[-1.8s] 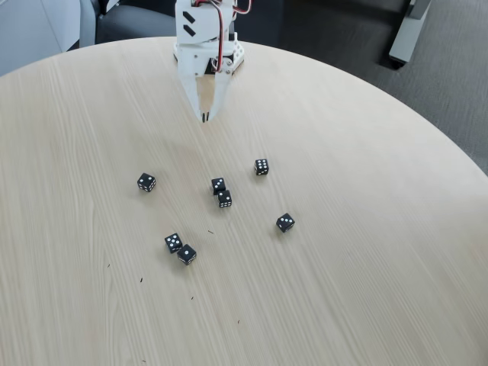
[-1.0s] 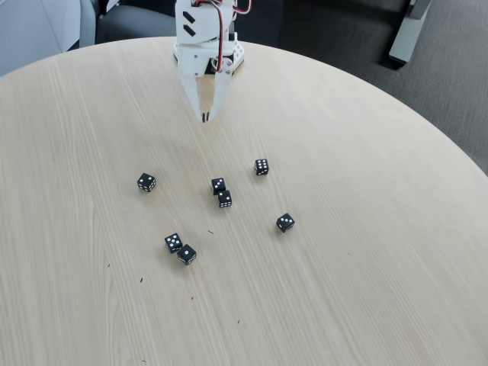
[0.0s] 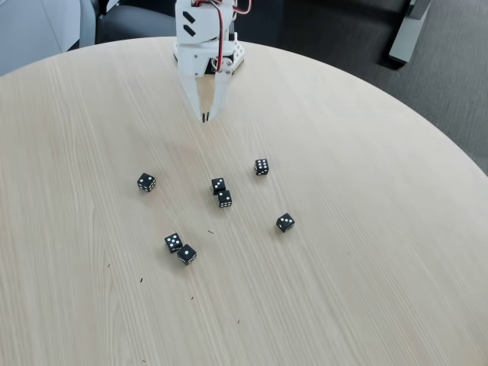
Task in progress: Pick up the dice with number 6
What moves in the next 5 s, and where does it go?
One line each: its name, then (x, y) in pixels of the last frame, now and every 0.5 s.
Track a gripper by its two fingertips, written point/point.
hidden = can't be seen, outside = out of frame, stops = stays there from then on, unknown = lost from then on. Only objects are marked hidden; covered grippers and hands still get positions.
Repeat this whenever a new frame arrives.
black die showing three: (218, 185) (218, 185) (218, 185) (218, 185) (218, 187) (218, 192) (225, 200) (230, 203) stops
black die showing two: (224, 199) (224, 199) (224, 199) (224, 199) (224, 199) (226, 203) (232, 211) (235, 215) stops
white robot gripper: (203, 122)/(208, 120) (203, 122)/(208, 120) (202, 126)/(215, 130) (204, 141)/(225, 152) (206, 155)/(223, 174) (198, 162)/(207, 185) (215, 164)/(229, 185) (237, 160)/(258, 180) (248, 154)/(275, 176) (249, 153)/(275, 173) (249, 153)/(271, 171)

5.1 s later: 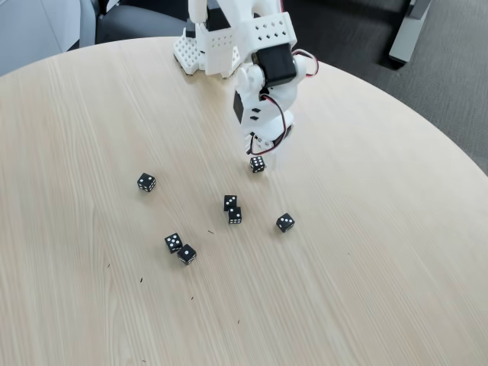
black die showing six: (257, 164) (257, 164) (257, 165) (258, 166) (255, 164) (271, 95) (255, 114) (233, 128) (218, 130) (216, 120) (216, 118)
white robot gripper: (249, 153)/(270, 170) (249, 158)/(271, 179) (249, 158)/(271, 179) (251, 162)/(270, 181) (249, 159)/(263, 172) (261, 101)/(282, 100) (247, 120)/(266, 118) (224, 135)/(243, 133) (209, 137)/(227, 136) (208, 126)/(225, 126) (207, 124)/(225, 124)

